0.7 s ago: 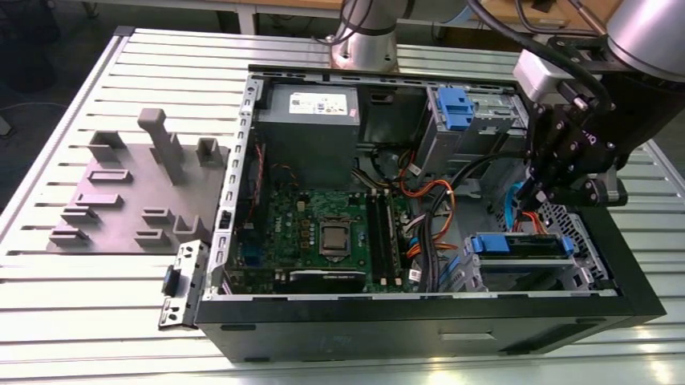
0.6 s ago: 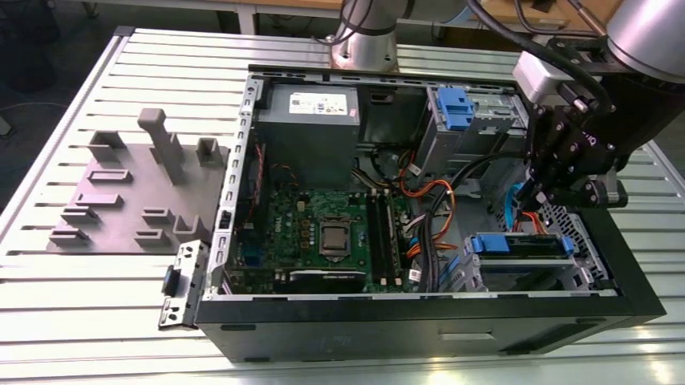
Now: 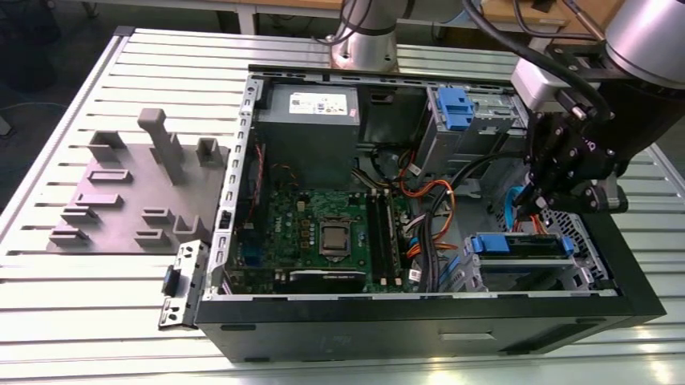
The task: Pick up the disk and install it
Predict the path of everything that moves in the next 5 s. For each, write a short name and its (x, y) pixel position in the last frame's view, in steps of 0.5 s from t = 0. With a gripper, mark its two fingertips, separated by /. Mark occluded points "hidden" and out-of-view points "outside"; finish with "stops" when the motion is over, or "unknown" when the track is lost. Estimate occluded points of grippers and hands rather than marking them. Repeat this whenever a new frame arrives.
gripper: (526, 205)/(529, 209) (528, 209)/(530, 213) (530, 215)/(532, 220) (526, 218)/(528, 223) (525, 222)/(527, 227) (524, 223)/(526, 228) (525, 226)/(527, 231) (525, 229)/(527, 234) stops

